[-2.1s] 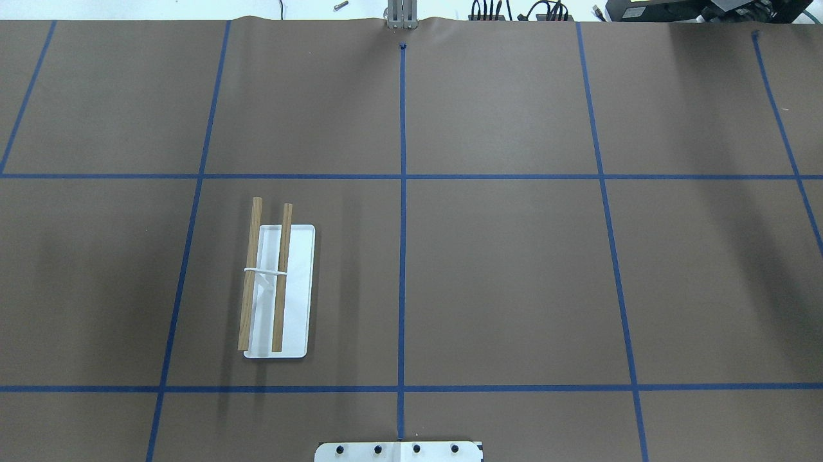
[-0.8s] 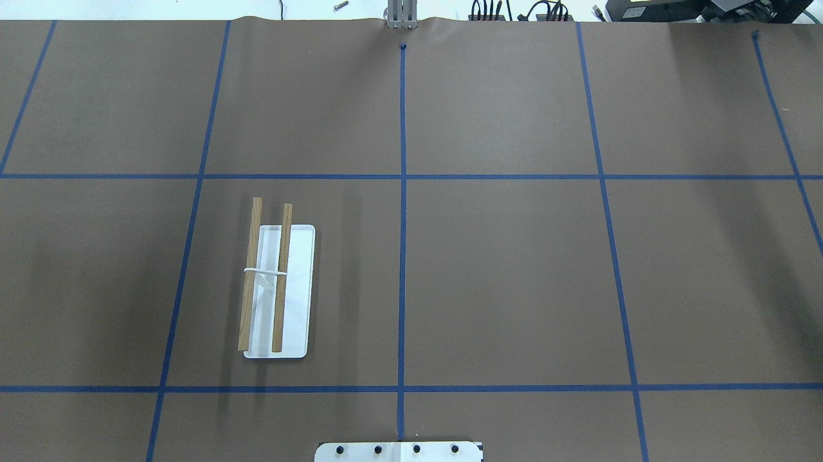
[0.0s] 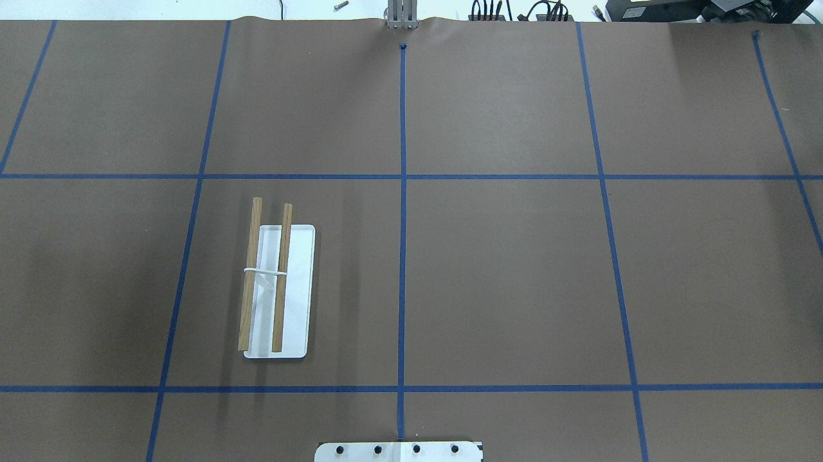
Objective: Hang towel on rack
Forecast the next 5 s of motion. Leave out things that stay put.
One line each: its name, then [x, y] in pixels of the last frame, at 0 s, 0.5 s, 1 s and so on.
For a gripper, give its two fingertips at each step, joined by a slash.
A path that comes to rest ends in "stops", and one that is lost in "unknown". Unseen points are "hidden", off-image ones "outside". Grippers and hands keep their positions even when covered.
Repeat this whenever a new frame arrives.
grey towel: hidden hidden hidden hidden hidden hidden hidden [820, 132] [711, 125] [568, 135] [467, 141]
robot's left gripper: outside outside outside outside outside outside outside outside outside/[29, 89] [125, 98]/[163, 63] [235, 132]/[268, 90]
robot's right gripper: outside outside outside outside outside outside outside outside [763, 75]/[765, 75] [600, 92]/[602, 93] [497, 95]/[499, 95]

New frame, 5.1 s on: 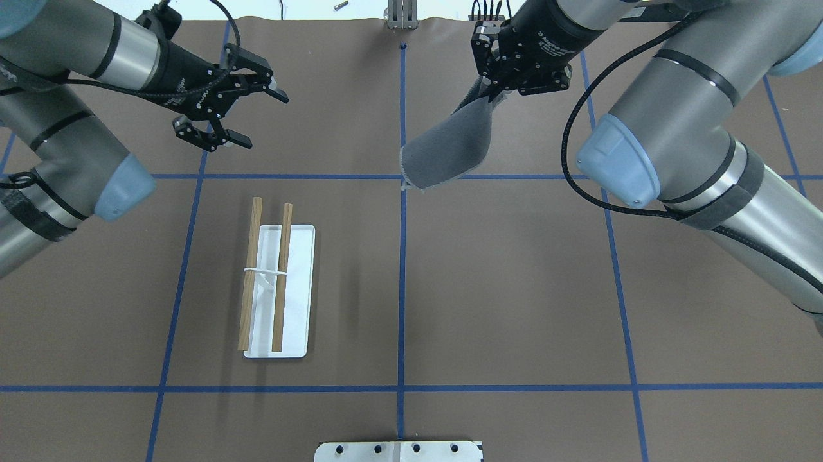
grey towel: [450, 142] [409, 140] [399, 139] [392, 135] [384, 127] [385, 123] [387, 121] [382, 138] [376, 156] [367, 178] [345, 214]
robot's left gripper: [250, 141]/[283, 100] [315, 172]/[350, 134] [331, 181]/[364, 144] [339, 176]/[367, 145] [334, 164]/[355, 133] [332, 151]/[347, 120] [338, 145]/[346, 127] [343, 136]/[343, 136] [344, 132]/[344, 132] [345, 132]/[345, 132] [346, 151]/[346, 151]
robot's right gripper: [485, 94]/[487, 95] [439, 87]/[441, 88] [427, 82]/[429, 83] [414, 74]/[416, 75] [407, 62]/[409, 64] [411, 57]/[413, 59] [411, 56]/[413, 58] [410, 55]/[412, 57] [418, 50]/[425, 56] [480, 59]/[520, 90] [524, 59]/[572, 98]

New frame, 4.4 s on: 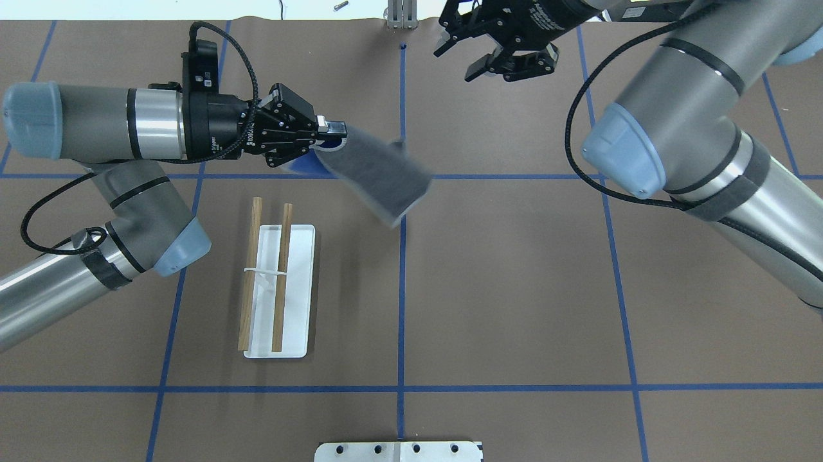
grey towel: [372, 171] [349, 207] [327, 243] [309, 257] [288, 263] [262, 265] [244, 263] [252, 262] [277, 263] stops
robot's left gripper: [345, 132]/[345, 131] [347, 141]/[347, 140] [321, 193]/[321, 193] [273, 231]/[273, 231] [225, 245]/[225, 245] [189, 233]/[189, 233] [156, 240]/[156, 240] [148, 243]/[148, 243] [133, 235]/[133, 210] [74, 167]/[78, 141] outside/[10, 118]
robot's right gripper: [464, 57]/[499, 84] [516, 58]/[564, 97] [560, 73]/[606, 109] [600, 82]/[647, 111] [616, 82]/[663, 109] [640, 74]/[687, 100] [651, 72]/[699, 97] [656, 75]/[703, 100] [662, 77]/[710, 101] [693, 83]/[742, 102] [753, 98]/[803, 108]

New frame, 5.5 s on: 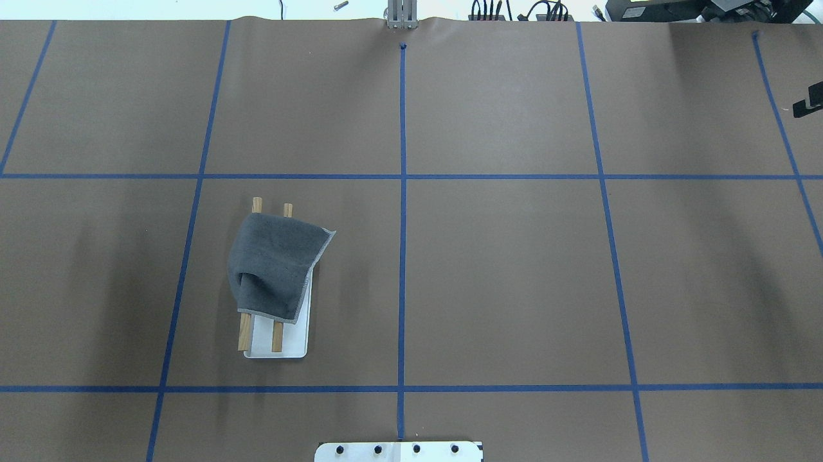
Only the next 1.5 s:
robot's right gripper: [798, 111]/outside [822, 121]/outside outside outside

